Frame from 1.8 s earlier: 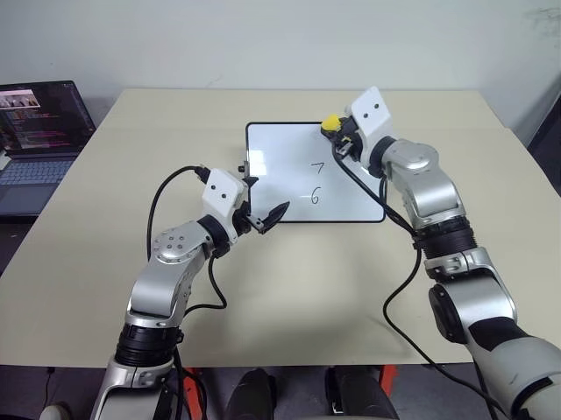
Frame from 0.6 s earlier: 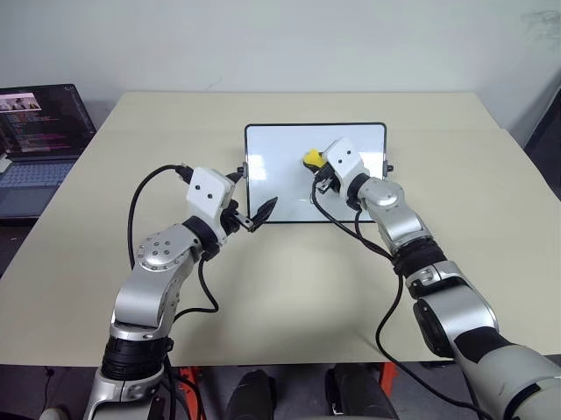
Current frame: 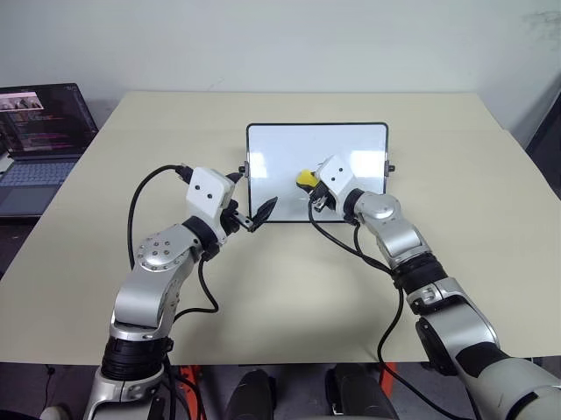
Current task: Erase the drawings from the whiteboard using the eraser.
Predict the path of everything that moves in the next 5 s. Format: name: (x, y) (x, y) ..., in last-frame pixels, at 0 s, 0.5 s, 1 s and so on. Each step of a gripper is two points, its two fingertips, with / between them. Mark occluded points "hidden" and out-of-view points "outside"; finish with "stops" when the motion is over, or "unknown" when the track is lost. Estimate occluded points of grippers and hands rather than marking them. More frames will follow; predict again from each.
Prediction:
yellow and black eraser: (313, 184) (340, 149) (346, 149) (340, 164) (336, 174) (341, 148) (343, 146) (333, 161) (320, 179) (328, 168) (337, 179)
left gripper: (243, 172)/(278, 197) (248, 172)/(281, 196) (251, 173)/(284, 197) (251, 173)/(284, 197) (249, 173)/(283, 197) (250, 173)/(284, 197) (250, 177)/(283, 200) (248, 179)/(281, 202) (245, 180)/(279, 204) (247, 178)/(280, 202) (253, 178)/(285, 203)
right gripper: (297, 183)/(317, 172) (324, 149)/(345, 137) (334, 152)/(353, 139) (327, 165)/(347, 153) (323, 175)/(343, 163) (327, 149)/(347, 137) (329, 146)/(349, 135) (319, 161)/(339, 150) (306, 178)/(325, 168) (313, 167)/(333, 157) (322, 178)/(342, 169)

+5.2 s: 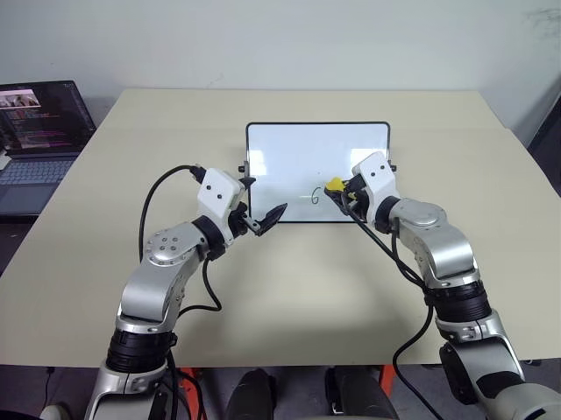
yellow and black eraser: (340, 190) (340, 192) (338, 167) (333, 170) (323, 183) (317, 196) (313, 210) (327, 188) (342, 160) (334, 181) (330, 192)
right gripper: (325, 189)/(346, 180) (326, 192)/(346, 183) (324, 167)/(345, 157) (320, 170)/(339, 159) (310, 181)/(329, 171) (304, 195)/(322, 185) (300, 209)/(316, 199) (314, 187)/(332, 177) (329, 158)/(348, 149) (320, 179)/(340, 170) (317, 190)/(335, 181)

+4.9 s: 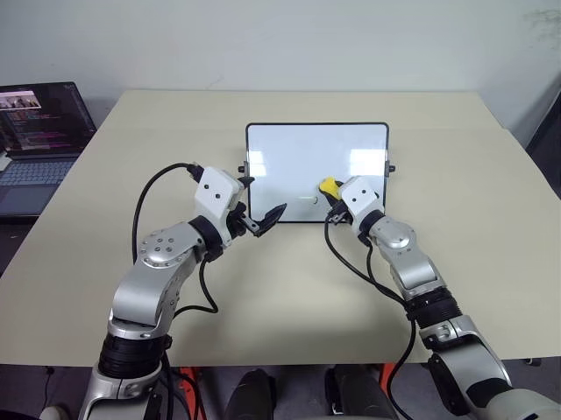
yellow and black eraser: (332, 192) (323, 194) (324, 199) (330, 206) (323, 204) (323, 204) (331, 206) (327, 205) (318, 205) (323, 206) (340, 209)
right gripper: (319, 190)/(337, 180) (310, 193)/(327, 183) (311, 198)/(328, 188) (316, 206)/(334, 195) (309, 204)/(326, 193) (310, 204)/(327, 193) (319, 207)/(336, 195) (314, 206)/(331, 195) (306, 206)/(322, 194) (310, 207)/(326, 196) (327, 210)/(343, 199)

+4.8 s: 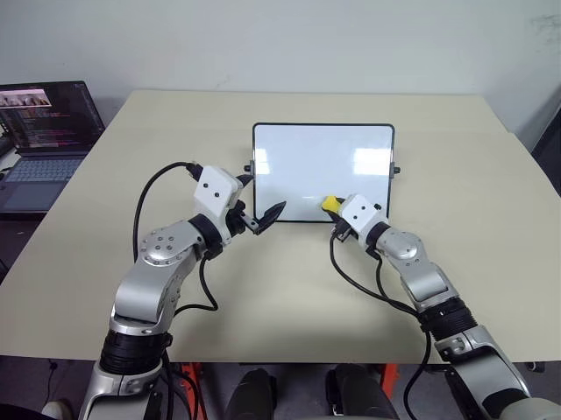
yellow and black eraser: (335, 208) (347, 211) (363, 215) (384, 218) (407, 230) (416, 237) (412, 237) stops
left gripper: (254, 176)/(286, 201) (255, 181)/(286, 206) (256, 192)/(287, 217) (263, 209)/(290, 237) (278, 230)/(296, 265) (286, 242)/(298, 280) (285, 242)/(297, 281) (285, 241)/(298, 280) (285, 238)/(299, 276) (285, 236)/(299, 275) (263, 228)/(286, 257)
right gripper: (323, 209)/(338, 198) (333, 211)/(351, 201) (349, 214)/(369, 205) (371, 218)/(391, 209) (394, 226)/(415, 220) (403, 229)/(425, 226) (399, 229)/(421, 226) (398, 230)/(420, 227) (399, 231)/(421, 228) (398, 230)/(430, 226) (403, 226)/(444, 223)

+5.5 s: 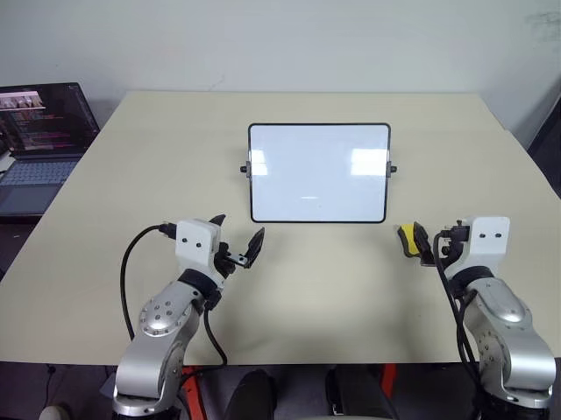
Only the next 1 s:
left gripper: (225, 214)/(264, 228) (208, 235)/(249, 242) (196, 255)/(239, 258)
right gripper: (415, 221)/(458, 220) (420, 243)/(464, 243) (420, 263)/(464, 263)

